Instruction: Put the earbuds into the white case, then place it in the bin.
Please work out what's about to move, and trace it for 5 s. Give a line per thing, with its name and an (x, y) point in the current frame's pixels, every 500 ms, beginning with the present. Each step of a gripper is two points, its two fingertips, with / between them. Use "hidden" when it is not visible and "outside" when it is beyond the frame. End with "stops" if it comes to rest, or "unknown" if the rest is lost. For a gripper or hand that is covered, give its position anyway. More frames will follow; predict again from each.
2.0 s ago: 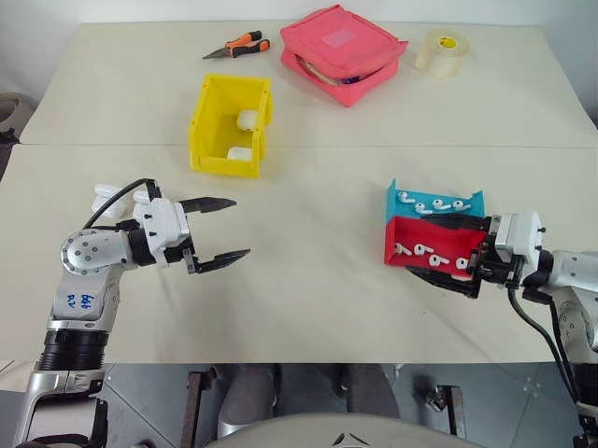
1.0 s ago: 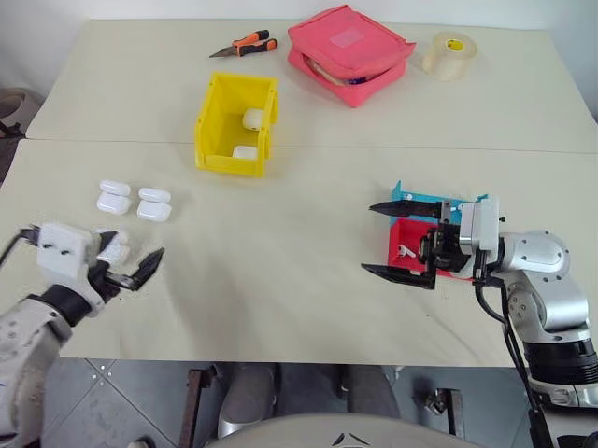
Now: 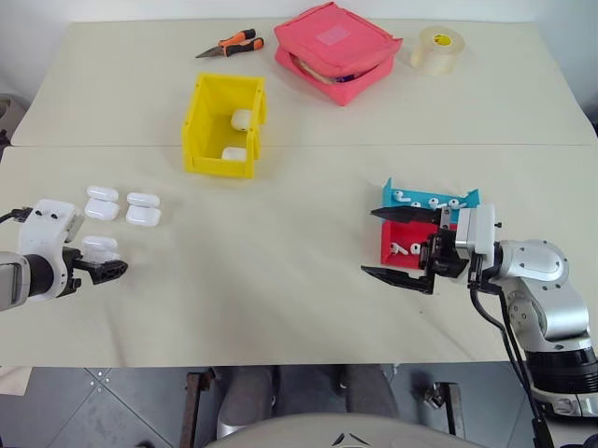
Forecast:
white earbud case: (101, 252) (112, 249) (156, 240) (306, 223) (363, 241) (364, 247) stops
white earbud: (457, 204) (458, 205) (460, 206) (468, 209) (463, 206) (473, 211) (471, 210) (470, 209) (468, 204) stops
left gripper: (82, 252)/(128, 265) (98, 252)/(133, 263) (151, 240)/(179, 259) (301, 212)/(320, 252) (359, 220)/(372, 272) (363, 226)/(372, 276) stops
right gripper: (370, 212)/(361, 267) (371, 210)/(360, 265) (386, 210)/(373, 264) (449, 218)/(424, 269) (509, 263)/(477, 308) (472, 247)/(459, 292) (469, 253)/(461, 287) (463, 259)/(461, 281) (464, 265)/(463, 275) (461, 263)/(459, 273) (455, 257)/(453, 272)

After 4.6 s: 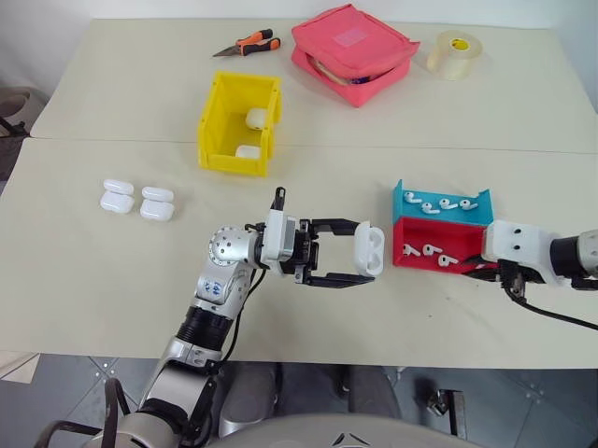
white earbud case: (369, 250) (368, 248) (367, 247) (366, 246) (362, 244) (360, 238) (359, 232) (360, 228) (363, 227) (365, 203) (351, 216)
white earbud: (447, 260) (447, 260) (447, 260) (446, 260) (435, 242) (413, 224) (387, 215) (367, 208) (370, 207) (371, 194) (356, 207)
left gripper: (366, 227)/(376, 278) (365, 226)/(375, 277) (365, 225)/(374, 276) (364, 225)/(374, 275) (360, 223)/(370, 273) (357, 220)/(366, 269) (356, 217)/(365, 264) (356, 214)/(364, 259) (361, 214)/(369, 257) (362, 193)/(376, 236) (347, 203)/(360, 246)
right gripper: (462, 261)/(462, 273) (453, 256)/(451, 272) (444, 250)/(441, 271) (441, 252)/(439, 268) (434, 235)/(429, 248) (415, 216)/(406, 231) (388, 207)/(380, 221) (367, 199)/(359, 214) (370, 198)/(363, 214) (374, 197)/(349, 242) (457, 237)/(432, 278)

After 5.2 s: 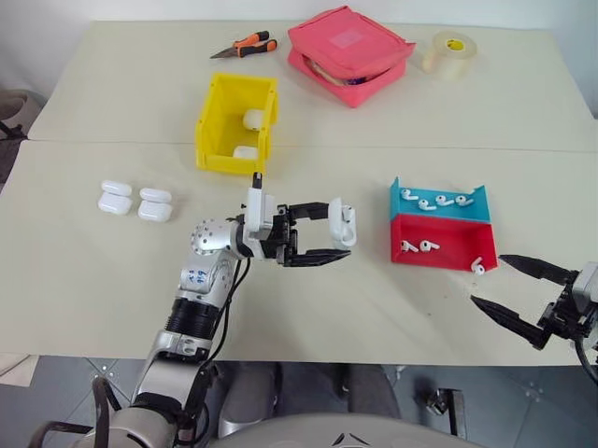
white earbud case: (342, 223) (349, 229) (349, 224) (349, 221) (349, 220) (352, 219) (357, 218) (361, 218) (363, 219) (346, 224) (329, 228)
white earbud: (348, 214) (354, 219) (353, 213) (353, 210) (352, 209) (357, 208) (362, 207) (367, 207) (370, 208) (353, 214) (337, 220)
white earbud: (464, 201) (464, 201) (463, 200) (463, 202) (462, 203) (470, 191) (450, 192) (407, 208) (373, 222) (355, 229) (337, 237)
left gripper: (339, 209)/(351, 252) (347, 215)/(360, 257) (345, 210)/(360, 251) (344, 208)/(360, 247) (344, 207)/(360, 246) (348, 206)/(364, 246) (354, 204)/(368, 246) (358, 204)/(371, 246) (361, 205)/(373, 248) (344, 209)/(353, 249) (328, 212)/(333, 250)
right gripper: (499, 257)/(470, 297) (478, 184)/(458, 228) (464, 178)/(455, 219) (458, 187)/(456, 216) (456, 197)/(455, 212) (465, 184)/(463, 197) (448, 185)/(444, 197) (407, 200)/(402, 212) (374, 215)/(368, 226) (389, 218)/(383, 231) (404, 221)/(397, 237)

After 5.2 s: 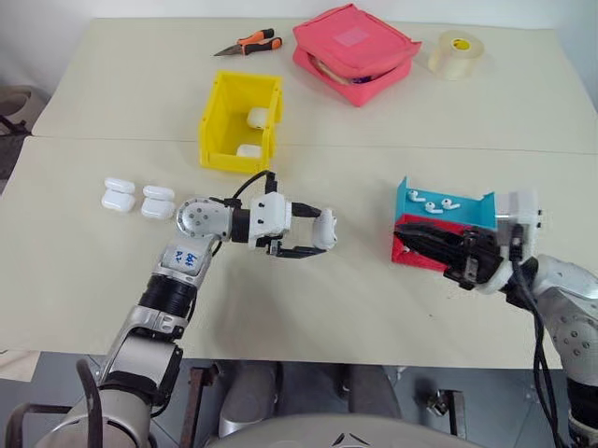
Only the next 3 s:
white earbud case: (324, 229) (343, 240) (339, 235) (334, 246) (342, 250) (309, 217) (231, 143)
white earbud: (333, 221) hidden (348, 227) (343, 239) hidden hidden hidden
white earbud: (333, 239) (352, 248) (348, 244) (343, 256) hidden hidden hidden
left gripper: (323, 213)/(327, 250) (343, 222)/(345, 259) (339, 219)/(341, 256) (335, 230)/(335, 267) (342, 232)/(342, 269) (304, 203)/(318, 238) (221, 143)/(249, 156)
right gripper: (396, 226)/(393, 232) (349, 230)/(348, 234) (376, 240)/(374, 244) (357, 226)/(356, 231) (350, 243)/(349, 246) (431, 221)/(419, 240) (426, 199)/(394, 245)

